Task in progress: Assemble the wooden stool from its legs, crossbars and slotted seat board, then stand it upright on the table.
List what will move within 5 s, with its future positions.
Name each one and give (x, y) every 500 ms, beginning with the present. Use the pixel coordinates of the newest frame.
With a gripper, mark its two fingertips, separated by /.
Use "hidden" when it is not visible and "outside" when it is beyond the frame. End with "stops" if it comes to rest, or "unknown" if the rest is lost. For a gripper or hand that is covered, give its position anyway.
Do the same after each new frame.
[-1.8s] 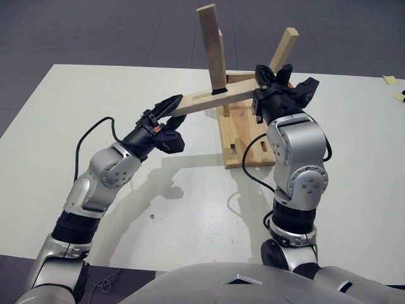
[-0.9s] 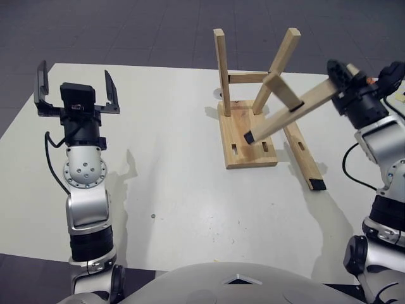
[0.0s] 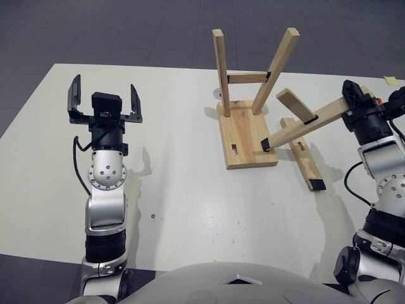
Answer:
wooden stool seat with two legs and crossbar: (248, 111) (246, 112) (239, 111) (232, 110) (234, 110) (235, 110) stops
wooden leg with attached crossbar: (311, 117) (297, 116) (286, 116) (278, 111) (279, 110) (281, 109) (282, 109) stops
slotted wooden leg with black tip: (302, 153) (302, 153) (298, 151) (298, 151) (300, 152) (301, 152) (302, 152) (302, 153) (302, 153) (315, 129) (349, 30)
left gripper: (79, 74)/(132, 84) (82, 75)/(134, 85) (89, 76)/(139, 87) (101, 79)/(149, 92) (103, 79)/(150, 93) (106, 80)/(152, 94) (135, 94)/(172, 114) (164, 108)/(193, 134) (193, 122)/(213, 155) (189, 112)/(213, 143) (167, 50)/(208, 69)
right gripper: (345, 80)/(357, 84) (321, 73)/(335, 74) (296, 78)/(309, 77) (281, 72)/(294, 69) (285, 61)/(299, 61) (289, 49)/(304, 53) (290, 86)/(304, 89) (290, 123)/(305, 126) (291, 160)/(306, 162) (308, 144)/(326, 139) (333, 57)/(358, 52)

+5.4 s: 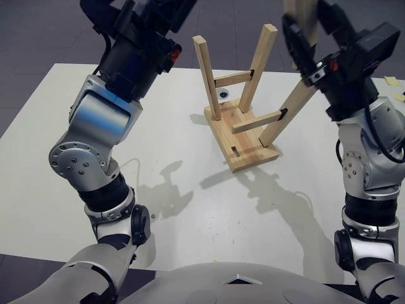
wooden stool seat with two legs and crossbar: (238, 110) (238, 110) (238, 110) (238, 110) (238, 110) (235, 110) (221, 114) (220, 114) (219, 117) stops
wooden leg with attached crossbar: (285, 109) (285, 109) (285, 109) (285, 109) (285, 109) (275, 113) (233, 128) (227, 129) (226, 132) (225, 134) (223, 136)
slotted wooden leg with black tip: (301, 3) (280, 24) (259, 45) (230, 46) (198, 34) (181, 52) (159, 77) (148, 79) (159, 91) (166, 101) (168, 109)
left gripper: (169, 0)/(208, 0) (194, 0)/(224, 1) (219, 0)/(241, 2) (207, 0)/(228, 1) (172, 0)/(195, 1) (167, 14)/(188, 18) (152, 54)/(168, 58) (139, 54)/(155, 59) (148, 66)/(164, 70) (155, 75)/(170, 79) (158, 85)/(173, 89)
right gripper: (285, 15)/(318, 0) (269, 48)/(299, 33) (254, 82)/(280, 65) (281, 69)/(309, 57) (335, 26)/(369, 21) (345, 36)/(380, 36) (256, 121)/(278, 102) (240, 123)/(256, 102) (230, 123)/(242, 107) (225, 124)/(234, 112) (223, 126)/(232, 113)

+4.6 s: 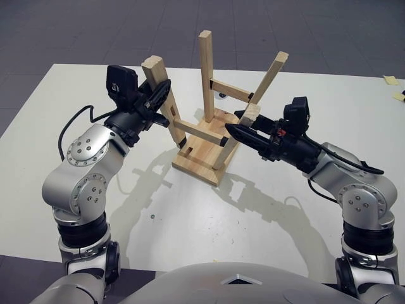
wooden stool seat with two legs and crossbar: (219, 118) (218, 119) (217, 120) (216, 121) (216, 122) (218, 123) (218, 125) (217, 126) (216, 127) (215, 127) (220, 125)
wooden leg with attached crossbar: (225, 134) (223, 136) (222, 138) (222, 139) (222, 141) (224, 144) (225, 147) (225, 147) (224, 147) (225, 147) (228, 144)
slotted wooden leg with black tip: (166, 103) (168, 111) (168, 114) (165, 112) (163, 111) (160, 108) (156, 109) (159, 114) (169, 122) (170, 125) (177, 118)
left gripper: (155, 76)/(171, 80) (159, 87)/(174, 91) (159, 91)/(173, 95) (155, 90)/(170, 93) (152, 88)/(167, 92) (146, 85)/(161, 88) (140, 84)/(156, 87) (147, 90)/(162, 94) (161, 99)/(177, 105) (163, 103)/(178, 109) (173, 96)/(187, 101)
right gripper: (225, 125)/(234, 113) (222, 127)/(232, 114) (221, 128)/(231, 115) (221, 130)/(231, 117) (221, 132)/(231, 119) (225, 138)/(235, 124) (226, 141)/(236, 126) (225, 140)/(235, 126) (224, 139)/(234, 125) (223, 139)/(234, 125) (227, 136)/(237, 122)

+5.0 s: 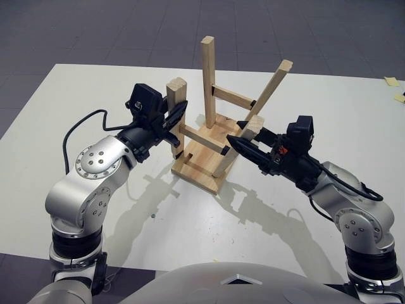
slotted wooden leg with black tip: (177, 118) (174, 114) (172, 113) (172, 117) (171, 119) (171, 120) (171, 121) (171, 124) (169, 129) (170, 128) (173, 124)
left gripper: (173, 96)/(187, 101) (165, 89)/(181, 93) (159, 88)/(176, 90) (157, 92)/(174, 92) (156, 94)/(173, 94) (156, 95)/(173, 95) (157, 96)/(174, 96) (157, 106)/(176, 106) (157, 120)/(178, 123) (161, 99)/(187, 105) (166, 53)/(200, 63)
right gripper: (227, 136)/(237, 122) (227, 136)/(237, 122) (227, 136)/(237, 122) (227, 135)/(237, 122) (227, 135)/(237, 122) (227, 135)/(237, 122) (227, 135)/(237, 122) (225, 136)/(235, 122) (223, 137)/(233, 124) (231, 116)/(242, 105) (246, 80)/(260, 73)

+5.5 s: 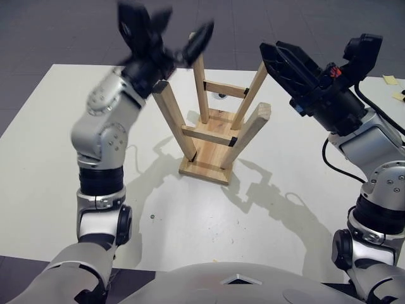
wooden stool seat with two legs and crossbar: (216, 118) (220, 118) (221, 118) (218, 121) (217, 121) (219, 119) (220, 117) (223, 115) (225, 114) (224, 115) (221, 120)
wooden leg with attached crossbar: (236, 136) (242, 143) (244, 141) (242, 142) (243, 141) (246, 139) (242, 137) (227, 134) (211, 132) (196, 132) (181, 135)
slotted wooden leg with black tip: (175, 120) (177, 129) (180, 129) (179, 132) (180, 133) (183, 133) (182, 129) (176, 118) (170, 108) (166, 100) (164, 97)
left gripper: (171, 8)/(213, 21) (166, 27)/(211, 42) (161, 0)/(209, 0) (161, 30)/(205, 33) (157, 65)/(197, 72) (150, 101)/(187, 115) (143, 118)/(178, 135) (136, 105)/(172, 120) (128, 92)/(166, 106) (129, 84)/(167, 97) (142, 84)/(178, 99)
right gripper: (261, 44)/(278, 42) (246, 73)/(267, 67) (270, 0)/(289, 0) (255, 49)/(270, 50) (252, 87)/(272, 84) (258, 117)/(287, 108) (260, 134)/(295, 122) (257, 130)/(291, 118) (254, 127)/(288, 115) (247, 132)/(276, 119) (234, 150)/(254, 133)

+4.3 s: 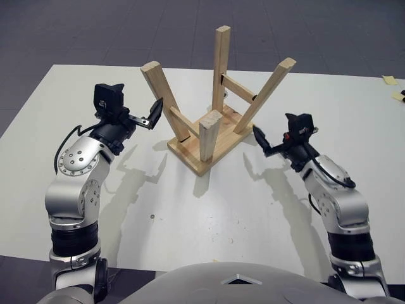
wooden stool seat with two legs and crossbar: (226, 113) (222, 118) (218, 124) (231, 126) (239, 127) (239, 125) (239, 126) (239, 129) (238, 133) (235, 138) (233, 142)
wooden leg with attached crossbar: (202, 131) (187, 134) (172, 136) (182, 135) (190, 133) (194, 134) (193, 133) (187, 131) (183, 126) (183, 118) (182, 109)
slotted wooden leg with black tip: (166, 101) (165, 98) (164, 95) (182, 92) (193, 91) (192, 91) (192, 91) (194, 90) (195, 89) hidden hidden
left gripper: (124, 84)/(163, 97) (137, 84)/(174, 98) (149, 84)/(184, 100) (113, 67)/(151, 82) (141, 100)/(165, 120) (186, 133)/(194, 160) (195, 139)/(200, 163) (195, 143)/(200, 158) (193, 141)/(198, 149) (187, 131)/(192, 136) (181, 122)/(186, 122)
right gripper: (252, 125)/(285, 113) (239, 143)/(263, 127) (225, 161)/(240, 141) (252, 170)/(266, 154) (269, 166)/(284, 149) (260, 163)/(275, 141) (252, 163)/(266, 143) (251, 163)/(261, 149) (251, 160)/(260, 151) (255, 153)/(262, 145) (258, 146)/(264, 140)

